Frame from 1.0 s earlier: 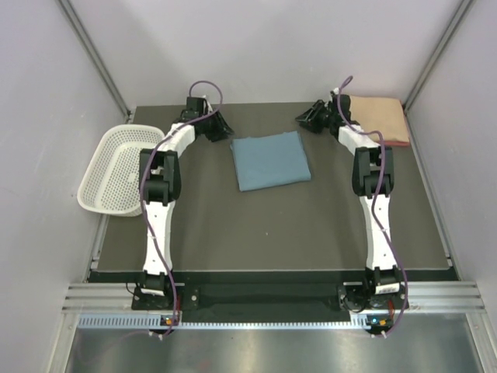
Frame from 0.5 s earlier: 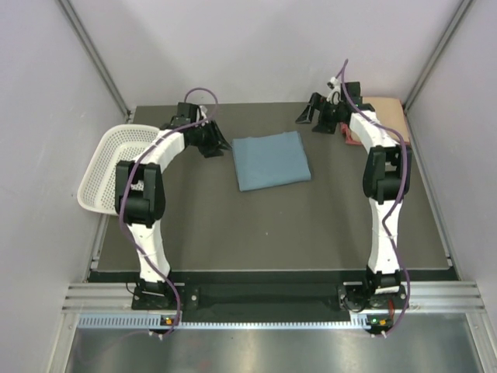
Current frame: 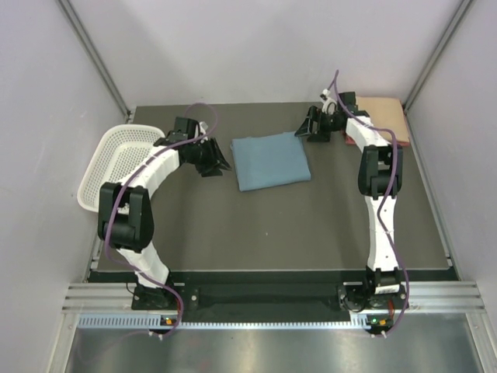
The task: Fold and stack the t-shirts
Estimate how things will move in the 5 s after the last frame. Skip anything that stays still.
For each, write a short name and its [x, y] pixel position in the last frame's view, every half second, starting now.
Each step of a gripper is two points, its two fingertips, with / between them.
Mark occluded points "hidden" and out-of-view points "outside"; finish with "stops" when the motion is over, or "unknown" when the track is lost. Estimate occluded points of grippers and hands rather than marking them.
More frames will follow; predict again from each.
folded blue t-shirt: [271, 161] [270, 161] [273, 159] [282, 153] [314, 141] [346, 113] [359, 100] [361, 103] [365, 106] [367, 108] [369, 110]
robot's left gripper: [223, 173]/[231, 169] [222, 177]/[230, 172] [221, 184]/[229, 179] [219, 192]/[227, 187] [219, 201]/[227, 196] [222, 198]/[229, 193] [224, 198]/[230, 193] [224, 199]/[231, 193] [226, 195]/[232, 190] stops
robot's right gripper: [295, 136]/[307, 140] [292, 141]/[299, 143] [286, 146]/[286, 147] [298, 131]/[298, 131] [324, 112]/[324, 112] [354, 84]/[355, 83] [367, 72]/[367, 72] [372, 72]/[373, 72] [374, 80]/[375, 80] [379, 81]/[379, 81] [389, 81]/[390, 81]

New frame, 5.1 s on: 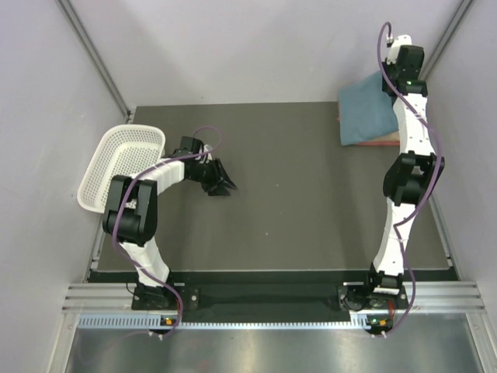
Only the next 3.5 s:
robot's left gripper: [230, 193]/[237, 188] [233, 193]/[240, 188] [236, 192]/[243, 187] [240, 191]/[246, 186] [242, 194]/[249, 190] [248, 192]/[255, 188] [242, 195]/[250, 190] [231, 220]/[236, 217]
robot's right gripper: [390, 81]/[390, 81] [397, 84]/[398, 84] [397, 86]/[397, 86] [402, 94]/[402, 94] [401, 98]/[412, 98] [426, 62]/[438, 65] [331, 108]/[347, 110] [311, 213]/[319, 216]

